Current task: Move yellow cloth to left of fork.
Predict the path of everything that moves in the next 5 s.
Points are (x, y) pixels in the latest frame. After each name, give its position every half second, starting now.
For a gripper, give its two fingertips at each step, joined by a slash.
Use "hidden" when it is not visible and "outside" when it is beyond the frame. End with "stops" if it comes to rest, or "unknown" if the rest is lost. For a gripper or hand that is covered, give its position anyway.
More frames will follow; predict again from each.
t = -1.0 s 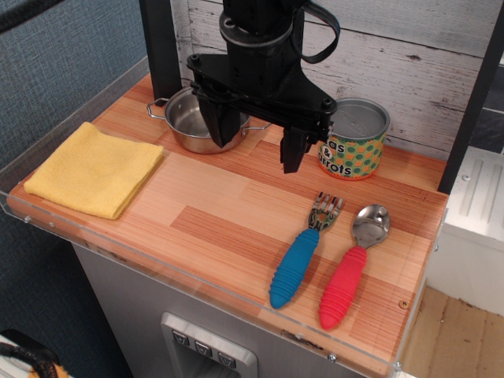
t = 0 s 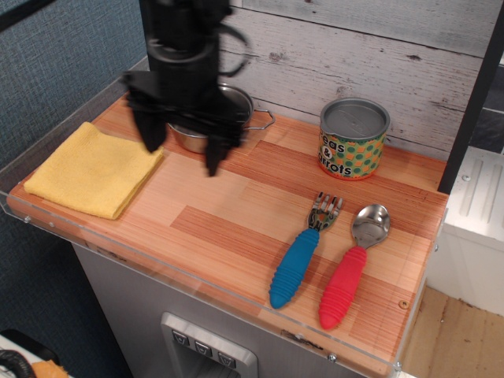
yellow cloth: (94, 171) (94, 171) (94, 171) (94, 171) (94, 171) (102, 172) (121, 179) (153, 189) (189, 205) (213, 217) (223, 222)
black robot gripper: (152, 152)/(212, 176) (88, 156)/(144, 176) (70, 157)/(106, 169) (83, 164)/(92, 168) (88, 172)/(98, 176) (98, 178)/(107, 182) (117, 184)/(127, 188) (148, 192)/(158, 196) (184, 206)/(194, 210) (209, 217)/(219, 221) (217, 217)/(230, 221)

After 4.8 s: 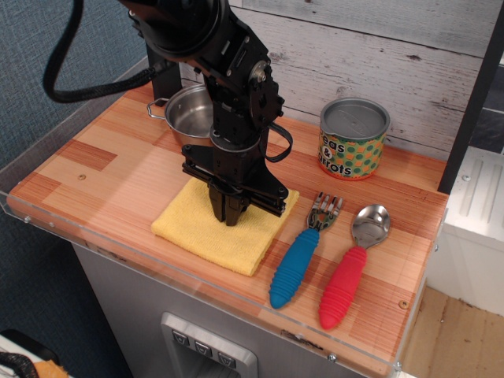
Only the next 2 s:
yellow cloth: (226, 222) (219, 222) (214, 221) stops
black robot gripper: (221, 221)/(231, 225) (211, 209)/(229, 216) (198, 187)/(235, 200) (198, 144)/(251, 162) (210, 121)/(268, 140)

